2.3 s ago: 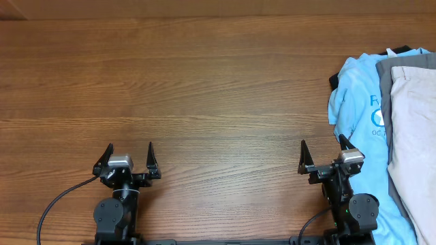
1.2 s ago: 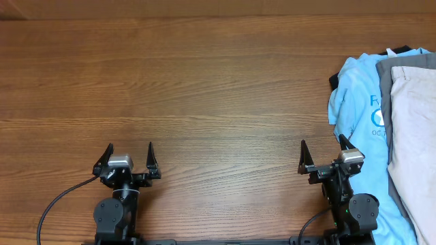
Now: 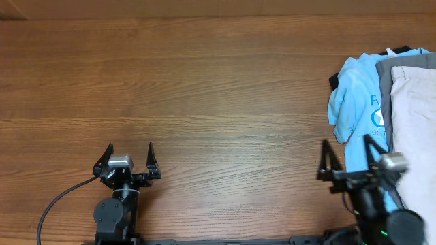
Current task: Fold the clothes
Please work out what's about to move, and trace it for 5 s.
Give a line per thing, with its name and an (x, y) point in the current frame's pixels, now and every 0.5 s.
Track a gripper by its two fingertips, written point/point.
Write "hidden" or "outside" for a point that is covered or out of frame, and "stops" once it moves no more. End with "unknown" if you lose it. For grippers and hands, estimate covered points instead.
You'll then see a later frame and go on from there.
beige shorts: (422, 150) (422, 150) (422, 150) (422, 150) (422, 150) (422, 150) (422, 150) (423, 149) (380, 133) (297, 126) (242, 124)
robot's right gripper: (327, 140)/(367, 136) (352, 75)/(401, 82) (398, 52)/outside (409, 49)/outside (402, 73)/(431, 81) (385, 84)/(413, 89) (399, 87)/(407, 89) (407, 81)/(408, 81) (341, 52)/(342, 52) (198, 76)/(199, 76) (164, 108)/(188, 100)

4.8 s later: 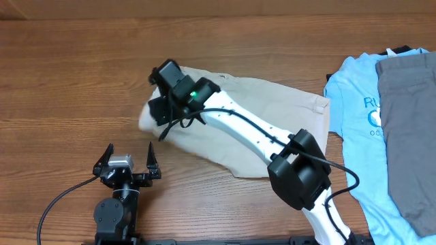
robot's right gripper: (154, 113)/(171, 107) (233, 78)/(264, 78) (309, 105)/(309, 105) (300, 132)/(300, 132) (296, 120)/(296, 120) (291, 106)/(291, 106) (338, 92)/(338, 92) (340, 109)/(340, 109) (333, 115)/(333, 115) (355, 116)/(356, 116) (369, 83)/(391, 97)

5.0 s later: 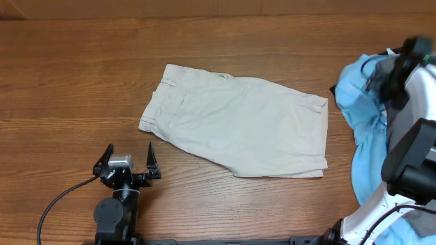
robot's left gripper: (113, 145)/(150, 143) (113, 145)/(150, 143) (113, 145)/(150, 143) (128, 143)/(164, 149) (139, 120)/(173, 118) (149, 115)/(180, 110) (150, 113)/(180, 107) (150, 110)/(180, 105) (137, 91)/(169, 85) (136, 56)/(169, 55) (146, 63)/(173, 68)
robot's right gripper: (369, 83)/(391, 97) (350, 51)/(383, 71) (310, 86)/(342, 102) (320, 150)/(322, 151) (309, 175)/(309, 175) (310, 173)/(310, 173) (311, 178)/(311, 178) (307, 154)/(307, 154) (310, 130)/(330, 142) (318, 101)/(347, 116) (322, 102)/(352, 116)

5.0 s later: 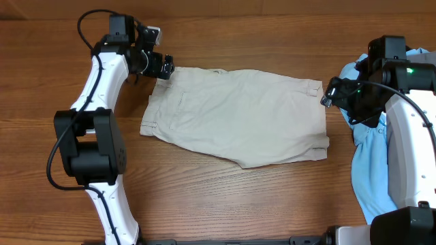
robot's left gripper: (147, 63)/(173, 68) (153, 71)/(176, 77) (168, 73)/(174, 75) (170, 68)/(170, 68) (170, 71)/(171, 71) (170, 71)/(171, 71) (170, 71)/(171, 71) (169, 72)/(169, 72) (168, 72)/(169, 72) (168, 72)/(169, 72) (164, 68)/(165, 68)
robot's right gripper: (322, 102)/(351, 116) (323, 102)/(353, 116) (323, 102)/(353, 116) (321, 87)/(348, 97) (321, 82)/(334, 88) (309, 82)/(321, 89) (312, 83)/(324, 91) (313, 81)/(322, 89) (309, 79)/(318, 87) (308, 88)/(308, 88) (313, 95)/(313, 95)

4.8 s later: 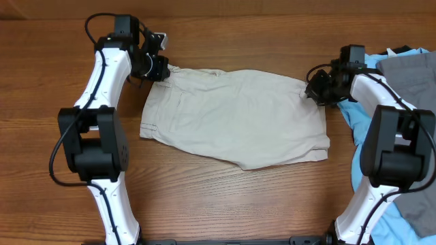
beige shorts: (238, 117) (230, 114) (232, 118) (230, 104) (229, 90) (226, 79) (224, 87) (222, 105) (220, 117) (221, 108) (228, 84)
robot's left gripper: (167, 73)/(168, 73) (158, 89)/(159, 89) (161, 131)/(162, 130) (165, 142)/(165, 142) (162, 116)/(162, 115) (160, 99)/(161, 99) (144, 85)/(145, 85) (134, 125)/(137, 125) (145, 159)/(145, 159) (149, 153)/(149, 153) (157, 107)/(158, 107)
robot's right gripper: (307, 92)/(308, 93) (319, 121)/(319, 121) (306, 169)/(306, 169) (304, 161)/(304, 162) (300, 130)/(300, 130) (298, 104)/(299, 104) (303, 110)/(304, 110) (314, 149)/(314, 149) (312, 159)/(312, 159) (312, 156)/(312, 156) (309, 126)/(309, 126)

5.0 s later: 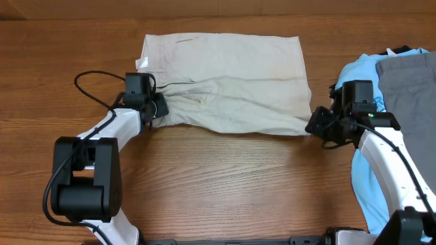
beige shorts: (228, 84) (224, 97) (224, 103) (223, 106) (222, 108) (222, 108) (221, 109) (220, 111) (220, 112) stops
robot's left gripper: (157, 107)/(158, 107) (152, 127)/(153, 126) (143, 152)/(153, 149) (128, 168)/(160, 160) (152, 122)/(153, 122) (166, 140)/(166, 140) (163, 174)/(165, 174) (162, 180)/(162, 180) (182, 156)/(182, 156) (207, 155)/(208, 155) (208, 174)/(208, 174)
robot's right gripper: (309, 126)/(309, 126) (309, 150)/(309, 150) (312, 173)/(312, 173) (305, 173)/(326, 188) (309, 155)/(309, 155) (297, 165)/(297, 165) (305, 175)/(305, 175) (327, 157)/(328, 157) (317, 168)/(318, 169) (308, 173)/(313, 177) (307, 159)/(318, 168)

